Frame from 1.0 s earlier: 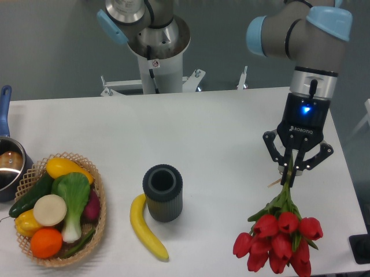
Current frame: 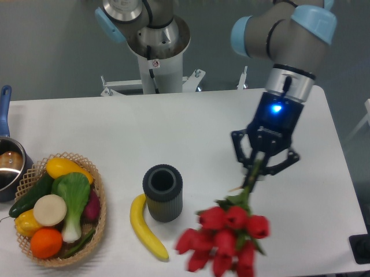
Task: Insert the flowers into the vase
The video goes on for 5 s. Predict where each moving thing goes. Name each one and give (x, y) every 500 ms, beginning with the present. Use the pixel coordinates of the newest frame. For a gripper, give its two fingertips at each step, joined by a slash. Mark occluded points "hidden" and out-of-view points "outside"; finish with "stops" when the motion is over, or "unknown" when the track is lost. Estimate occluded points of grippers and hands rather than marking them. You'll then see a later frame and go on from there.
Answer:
red tulip bouquet: (228, 227) (150, 207) (99, 178) (104, 156) (114, 143) (122, 145) (127, 152) (135, 157) (145, 162) (150, 169) (150, 177)
gripper: (256, 190)/(247, 187) (197, 182)/(189, 176) (156, 181)/(150, 174) (139, 172)/(134, 165) (151, 165)/(146, 159) (155, 167)/(150, 161) (156, 173)/(151, 167) (156, 175)/(151, 169) (169, 174)/(163, 169) (169, 179)/(163, 173) (172, 180)/(166, 174)

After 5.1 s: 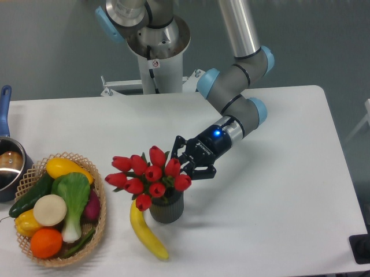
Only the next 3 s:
gripper: (173, 180)/(167, 174) (182, 179)/(172, 170) (220, 168)/(189, 147) (274, 156)/(240, 142) (325, 125)/(288, 119) (355, 67)/(316, 65) (354, 10)/(314, 6)

